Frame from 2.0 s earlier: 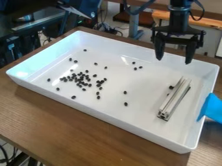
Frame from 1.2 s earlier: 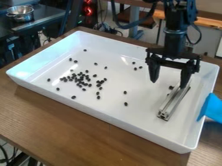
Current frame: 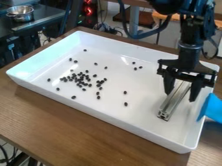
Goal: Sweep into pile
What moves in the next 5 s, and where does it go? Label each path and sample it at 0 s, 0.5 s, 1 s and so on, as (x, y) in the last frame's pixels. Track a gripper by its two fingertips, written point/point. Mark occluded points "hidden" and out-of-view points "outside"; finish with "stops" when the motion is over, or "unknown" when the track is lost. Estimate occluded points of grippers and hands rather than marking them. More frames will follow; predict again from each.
aluminum extrusion bar: (174, 99) (158, 95) (141, 91) (124, 87) (105, 79) (74, 70) (64, 64) (83, 63) (100, 69) (116, 86) (131, 102)
black beans: (88, 80) (87, 80) (86, 80) (86, 80) (83, 78) (65, 74) (49, 72) (48, 74) (47, 75) stops
black robot gripper: (168, 95)/(191, 102) (152, 91)/(171, 97) (136, 88)/(151, 93) (120, 85)/(132, 89) (101, 77)/(111, 81) (70, 68)/(80, 72) (60, 63)/(70, 67) (77, 61)/(89, 65) (94, 67)/(107, 71) (110, 84)/(123, 87) (126, 100)/(139, 103)

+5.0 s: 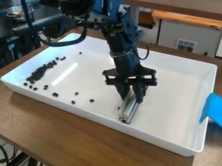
aluminum extrusion bar: (131, 102) (110, 98) (88, 92) (65, 84) (48, 73) (55, 65) (102, 60) (136, 67) (140, 74) (125, 71) (108, 66)
black beans: (46, 75) (45, 75) (44, 74) (42, 74) (41, 72) (41, 72) (43, 71) stops
black robot gripper: (126, 100)/(139, 103) (103, 97)/(116, 100) (81, 91)/(93, 95) (60, 83)/(71, 87) (43, 71)/(52, 76) (50, 63)/(60, 67) (95, 59)/(107, 62) (130, 66)/(142, 69) (134, 73)/(147, 76) (120, 70)/(131, 71) (102, 66)/(114, 65)

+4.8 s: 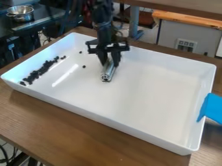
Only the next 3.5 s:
aluminum extrusion bar: (110, 67) (100, 64) (75, 62) (62, 59) (63, 46) (96, 50) (125, 62) (153, 73)
black robot gripper: (105, 66)/(116, 67) (94, 65)/(107, 64) (69, 62)/(81, 63) (56, 58)/(67, 61) (57, 46)/(68, 50) (91, 50)/(103, 53) (119, 62)/(132, 65) (147, 74)/(160, 78)

